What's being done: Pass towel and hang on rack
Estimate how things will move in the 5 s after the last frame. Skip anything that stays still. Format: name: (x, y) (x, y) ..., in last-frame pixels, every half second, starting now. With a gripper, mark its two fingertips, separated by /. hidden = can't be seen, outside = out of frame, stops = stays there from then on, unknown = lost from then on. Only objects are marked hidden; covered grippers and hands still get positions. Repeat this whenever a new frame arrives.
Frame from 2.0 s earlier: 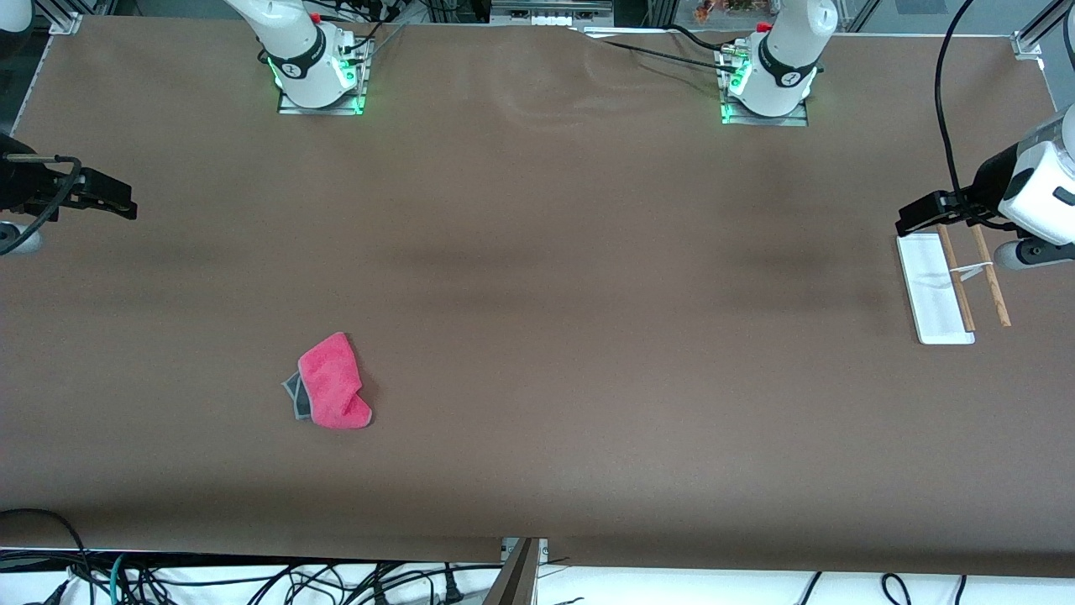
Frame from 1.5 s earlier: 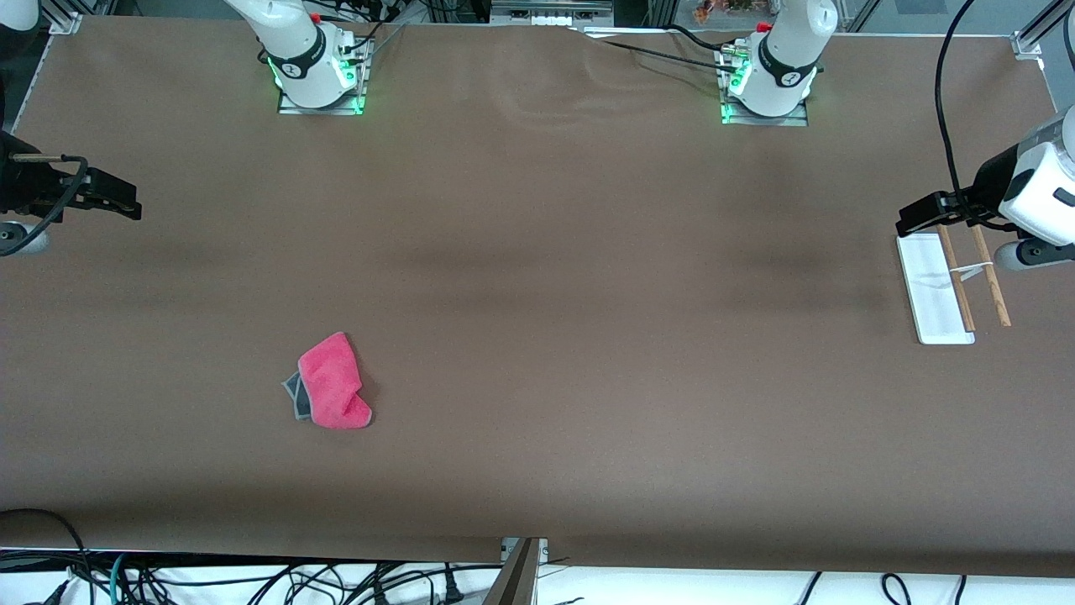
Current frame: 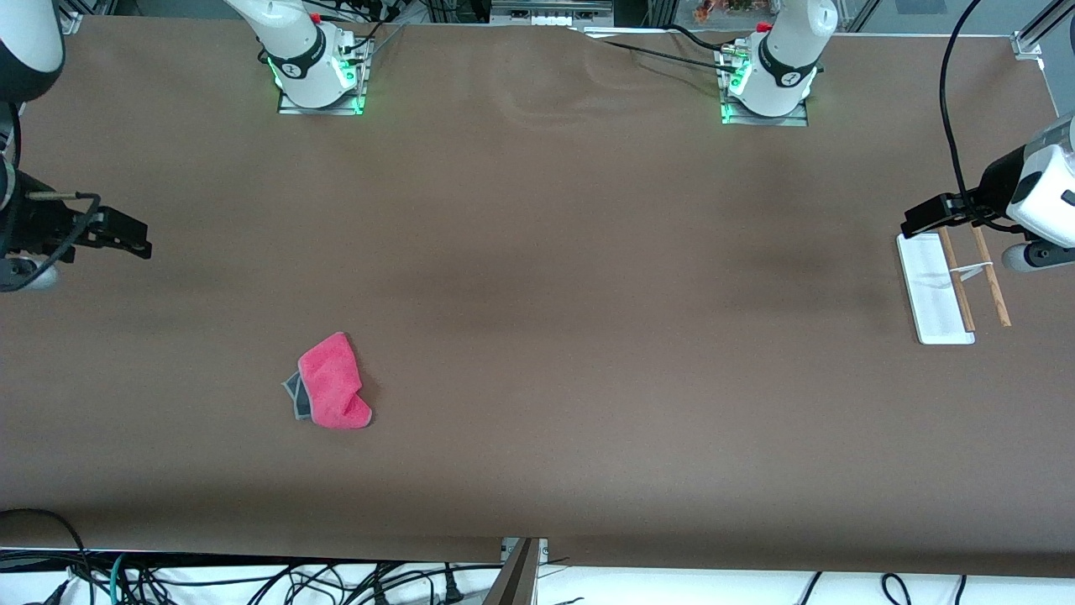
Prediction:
pink towel: (331, 383) (331, 383) (331, 383) (331, 383) (331, 383) (331, 383) (330, 385) (323, 389) (371, 354) (441, 317) (492, 294)
robot's right gripper: (75, 255)/(145, 252) (133, 315)/(195, 310) (226, 375)/(280, 365) (269, 382)/(315, 373) (280, 374)/(325, 365) (302, 364)/(324, 361) (311, 367)/(311, 366) (300, 359)/(301, 359) (327, 317)/(328, 316) (437, 256)/(438, 256) (504, 232)/(505, 232)

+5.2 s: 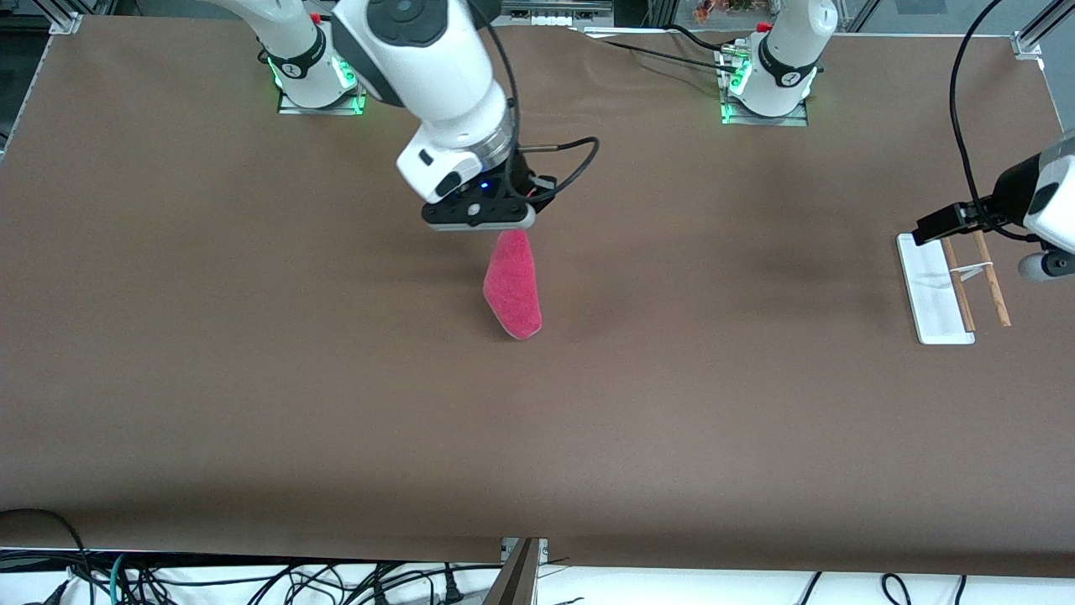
pink towel: (512, 286) (566, 271) (572, 269) (578, 268) (582, 267) (581, 264) (580, 262) (575, 261) (572, 259) (575, 254) (577, 250)
robot's left gripper: (916, 238)/(978, 225) (875, 257)/(932, 246) (826, 263)/(873, 270) (767, 269)/(801, 297) (694, 276)/(718, 317) (654, 279)/(668, 326) (608, 296)/(621, 344) (595, 300)/(606, 346) (585, 304)/(593, 338) (587, 322)/(587, 323) (587, 320)/(588, 327)
robot's right gripper: (524, 224)/(525, 224) (565, 216)/(566, 216) (590, 212)/(591, 212) (596, 211)/(597, 211) (598, 208)/(599, 208) (597, 204)/(598, 204) (597, 202)/(598, 202) (593, 202)/(594, 202) (592, 202)/(593, 202) (596, 197)/(597, 197) (599, 194)/(600, 194)

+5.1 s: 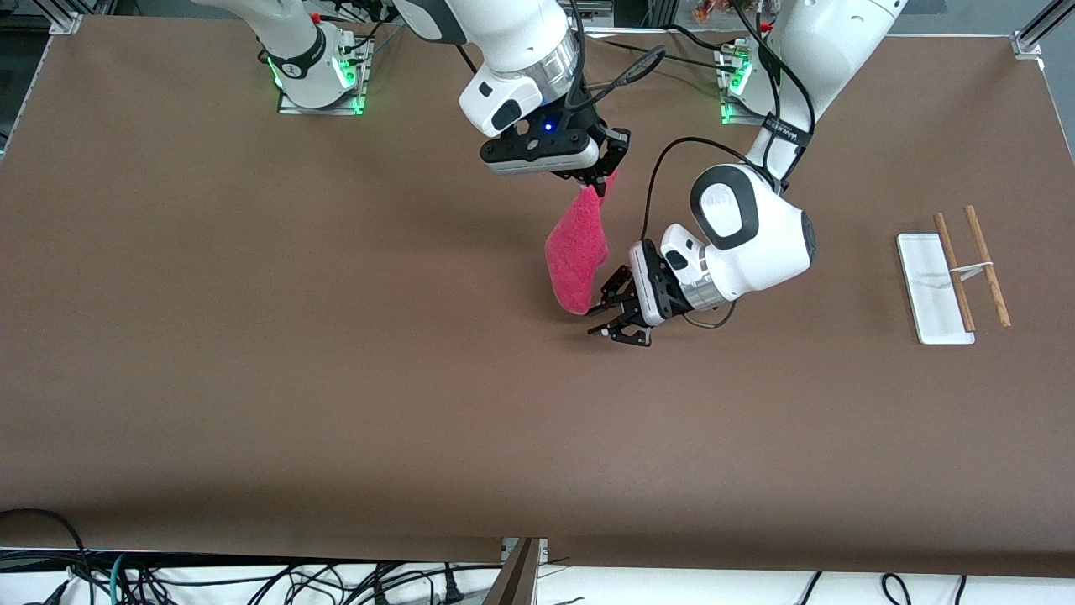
pink towel: (578, 249) (576, 250) (567, 249) (565, 241) (590, 266) (620, 295) (684, 302) (791, 284) (899, 272) (971, 263) (967, 259)
robot's left gripper: (587, 316)/(590, 331) (586, 299)/(596, 346) (566, 285)/(572, 329) (547, 287)/(547, 295) (559, 291)/(559, 292) (607, 307)/(607, 309) (682, 310)/(683, 311) (848, 299)/(849, 300) (978, 268)/(979, 270) (1017, 253)/(1017, 255) (1019, 258)/(1019, 260)
robot's right gripper: (599, 194)/(600, 194) (599, 194)/(600, 194) (599, 194)/(600, 194) (599, 194)/(600, 194) (598, 194)/(599, 194) (593, 194)/(604, 193) (568, 193)/(622, 189) (467, 254)/(530, 244) (295, 315)/(358, 301) (171, 312)/(236, 308) (44, 237)/(121, 238)

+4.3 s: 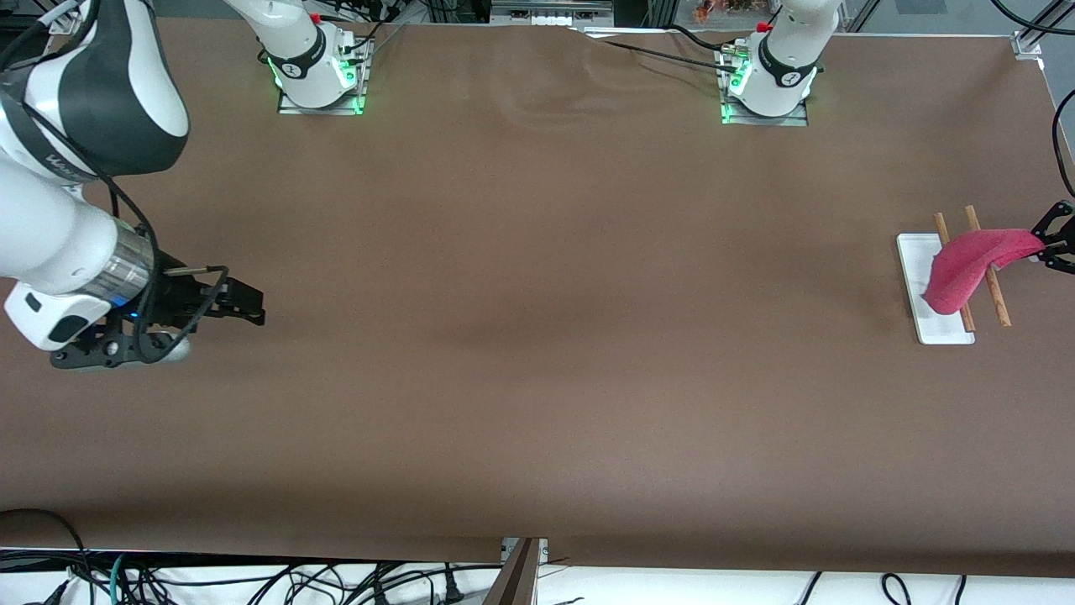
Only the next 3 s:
robot's left gripper: (1011, 255)/(1011, 256) (1019, 257)/(1020, 258) (1031, 261)/(1041, 281) outside outside (1072, 267)/outside (965, 236)/(1025, 259)
robot's right gripper: (197, 326)/(259, 319) (63, 258)/(138, 262) (58, 217)/(133, 217) (65, 216)/(138, 214) stops

